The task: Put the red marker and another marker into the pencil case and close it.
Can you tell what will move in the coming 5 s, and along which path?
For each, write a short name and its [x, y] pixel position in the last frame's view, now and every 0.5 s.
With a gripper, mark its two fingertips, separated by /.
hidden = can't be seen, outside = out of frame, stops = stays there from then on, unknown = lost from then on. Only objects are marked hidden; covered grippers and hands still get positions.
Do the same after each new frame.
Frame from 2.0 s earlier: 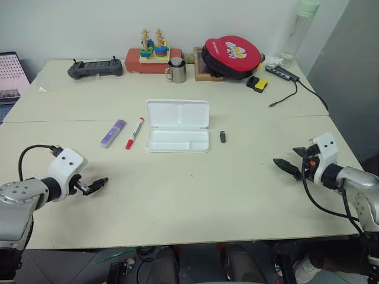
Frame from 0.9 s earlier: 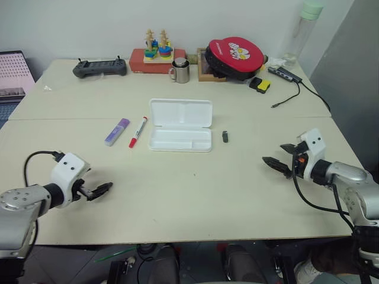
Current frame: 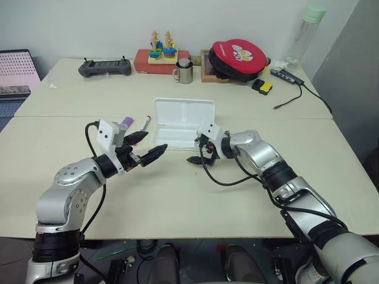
white pencil case: [182, 125] [182, 125] [183, 133] [179, 146] stops
red and white marker: [139, 132] [139, 132] [139, 132] [139, 132] [139, 132] [139, 132] [138, 129] [135, 122] [156, 111] [188, 140] [184, 156]
left gripper: [168, 145]/[149, 133] [166, 138]/[146, 127] [165, 140]/[145, 127] [150, 150]/[130, 139] [146, 147]/[125, 138] [147, 144]/[126, 138] [143, 141]/[127, 136] [135, 136]/[127, 133] [149, 124]/[145, 121] [173, 146]/[171, 140] [169, 157]/[168, 151]
right gripper: [186, 160]/[195, 140] [193, 153]/[196, 146] [191, 160]/[193, 156] [189, 176]/[189, 169] [188, 160]/[194, 146] [188, 138]/[199, 119] [186, 123]/[200, 101] [186, 121]/[200, 97] [199, 127]/[211, 101] [218, 138]/[229, 112] [217, 145]/[229, 119]

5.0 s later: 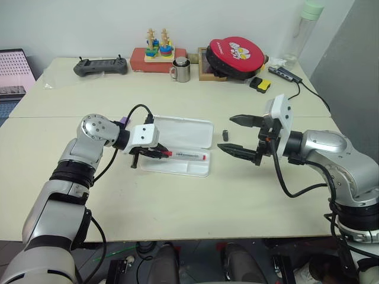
purple highlighter: [118, 131] [118, 131] [118, 131] [121, 129] [121, 128] [131, 122] [175, 109] [175, 147] [171, 159] [163, 162] [166, 163]
left gripper: [169, 157]/[168, 151] [171, 155]/[169, 137] [135, 113]/[116, 105] [122, 119]/[101, 116] [125, 133]/[109, 131] [132, 130]/[122, 128] [168, 122]/[161, 113] [164, 153]/[164, 142] [160, 163]/[161, 152] [152, 166]/[153, 154] [155, 173]/[158, 153]
right gripper: [217, 145]/[229, 119] [214, 144]/[226, 118] [196, 130]/[209, 103] [182, 128]/[195, 101] [173, 128]/[187, 102] [181, 128]/[195, 102] [208, 137]/[219, 109] [212, 152]/[222, 125] [209, 160]/[219, 133] stops

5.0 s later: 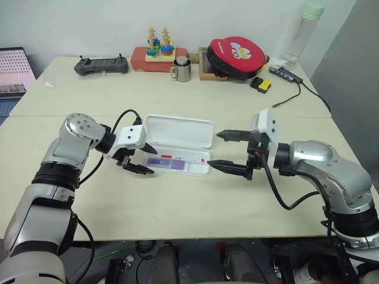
small dark eraser: [225, 136] [225, 136] [226, 136] [227, 135] [212, 151] [197, 166] [198, 164] [198, 168] stops
left gripper: [155, 173]/[158, 153] [192, 140]/[182, 118] [205, 135]/[192, 115] [215, 131]/[200, 112] [190, 148]/[179, 127] [165, 165]/[159, 141] [163, 168]/[156, 144] [162, 162]/[153, 141] [147, 145]/[133, 128] [136, 139]/[120, 125] [130, 135]/[113, 122]
right gripper: [207, 162]/[216, 134] [227, 141]/[242, 130] [226, 139]/[234, 131] [226, 138]/[228, 133] [210, 153]/[213, 148] [194, 168]/[198, 164] [194, 166]/[197, 162] [191, 168]/[198, 150] [185, 143]/[191, 127] [189, 127]/[191, 119] [188, 126]/[189, 123]

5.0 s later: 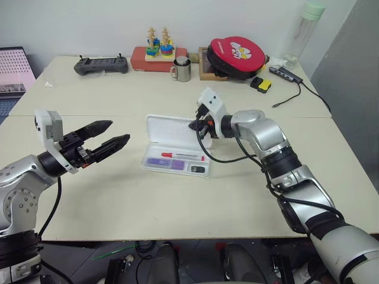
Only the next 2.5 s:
white pencil case: [179, 146] [176, 146] [174, 148] [172, 157] [173, 159] [176, 159]
left gripper: [130, 135]/[113, 122] [132, 137]/[114, 123] [134, 139]/[118, 124] [137, 146]/[121, 131] [142, 151]/[125, 136] [143, 144]/[124, 131]
right gripper: [188, 126]/[189, 123] [203, 119]/[204, 116] [194, 119]/[195, 116] [189, 148]/[190, 145] [190, 155]/[191, 152] [195, 151]/[198, 146]

